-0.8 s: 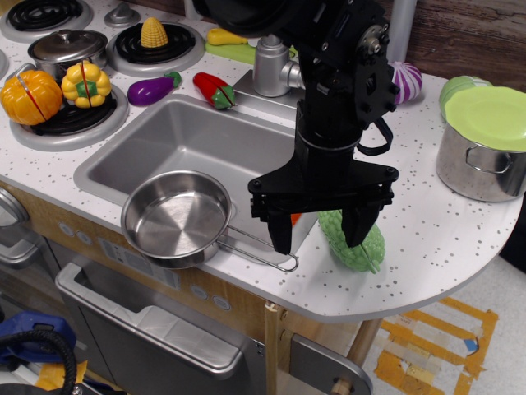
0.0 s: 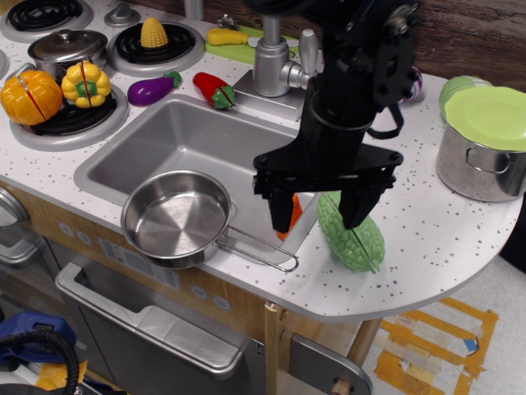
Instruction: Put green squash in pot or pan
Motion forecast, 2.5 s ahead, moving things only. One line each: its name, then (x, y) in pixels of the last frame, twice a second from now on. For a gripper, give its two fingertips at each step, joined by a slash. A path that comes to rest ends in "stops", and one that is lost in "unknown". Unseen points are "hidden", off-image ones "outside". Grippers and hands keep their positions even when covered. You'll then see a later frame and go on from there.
bumpy green squash: (351, 231) (347, 228) (338, 232) (330, 232) (283, 187) (210, 166)
black robot gripper: (281, 232)/(350, 228) (301, 220)/(363, 215) (302, 235)/(363, 229) (299, 241)/(358, 235) (251, 195)/(313, 194) (177, 171)/(242, 177)

